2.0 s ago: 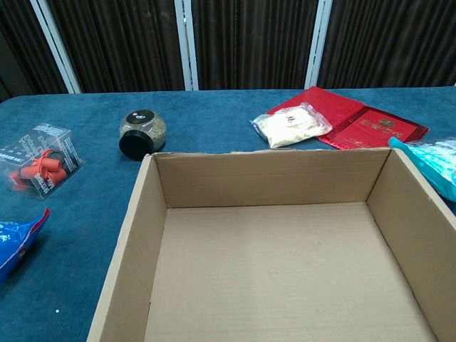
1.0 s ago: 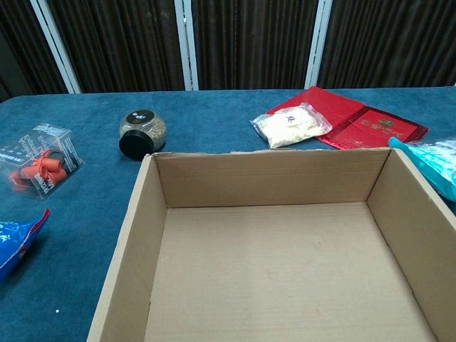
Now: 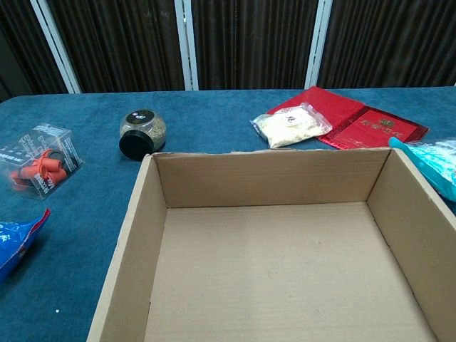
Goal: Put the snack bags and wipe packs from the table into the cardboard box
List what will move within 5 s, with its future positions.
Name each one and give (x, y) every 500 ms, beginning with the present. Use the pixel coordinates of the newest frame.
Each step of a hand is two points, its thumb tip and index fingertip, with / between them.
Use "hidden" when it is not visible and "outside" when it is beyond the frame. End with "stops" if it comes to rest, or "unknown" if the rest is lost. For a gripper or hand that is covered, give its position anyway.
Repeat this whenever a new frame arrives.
blue snack bag: (1, 249) (6, 238) (13, 190) (72, 100) (193, 151) (232, 237) (232, 244) stops
left hand: outside (0, 252)/(6, 216) (8, 200)/(19, 165) (69, 111)/(81, 70) (185, 147)/(204, 98) (192, 175)/(232, 89) (91, 134)/(125, 61) (0, 137)/(17, 73) (0, 165)/(33, 108) (22, 177)/(62, 121) (31, 170)/(57, 122)

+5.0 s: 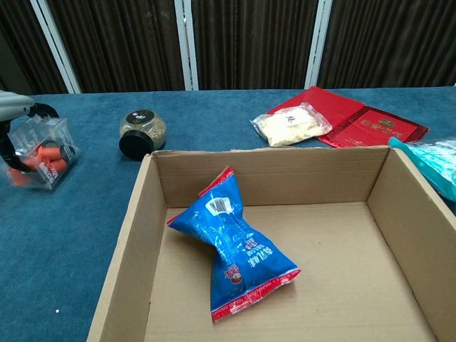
blue snack bag: (232, 244) (232, 244) (232, 244) (232, 244) (229, 249) (228, 249) (228, 249) (228, 249) (228, 249) (212, 248) (151, 259)
clear box of coffee capsules: (40, 152) (67, 108) (196, 107) (237, 155) (271, 203) (276, 209) (276, 209) (276, 209) (276, 209) (263, 206) (212, 218)
open cardboard box: (281, 253) (281, 253) (281, 253) (281, 253) (281, 253) (281, 253) (281, 253) (281, 253) (281, 253) (265, 249) (208, 256)
lavender wipe pack: hidden hidden hidden hidden hidden hidden hidden hidden hidden (450, 141) (409, 128)
left hand: (31, 170)/(57, 123) (63, 131)/(84, 72) (174, 138)/(216, 53) (206, 187)/(267, 90) (164, 168)/(221, 71) (93, 160)/(145, 65) outside outside outside outside outside

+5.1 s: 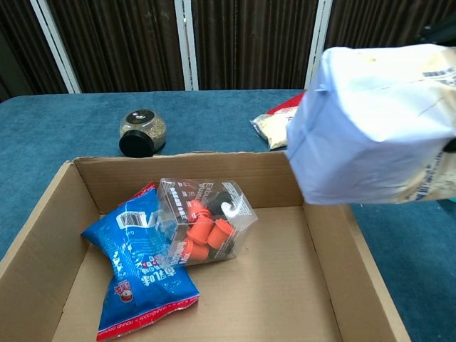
lavender wipe pack: (400, 125) (367, 119) (298, 173) (266, 186) (250, 212) (254, 242) (255, 249) stops
teal and clear snack bag: (445, 168) (445, 168) (445, 168) (445, 168) (445, 168) (445, 168) (445, 168) (445, 168) (445, 168) (453, 170) (455, 167)
right hand: (443, 148)/(415, 51) (395, 144)/(372, 48) (315, 200)/(292, 100) (286, 215)/(266, 112) (301, 163)/(269, 48) (436, 163)/(409, 61) outside (455, 185)/(445, 108) (455, 197)/(432, 129) (455, 196)/(450, 148) (455, 182)/(449, 144)

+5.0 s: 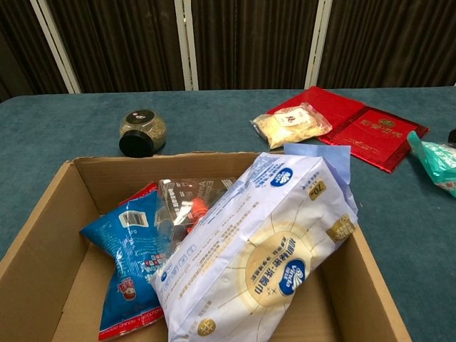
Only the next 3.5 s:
teal and clear snack bag: (455, 167) (443, 112) (412, 58) (351, 53) (271, 95) (229, 169) (218, 186) (217, 187)
right hand: (455, 182)/(449, 144) (441, 128)/(425, 84) (404, 75)/(384, 25) (349, 72)/(316, 7) (287, 119)/(232, 26) (257, 157)/(180, 44) (299, 105)/(231, 9) outside

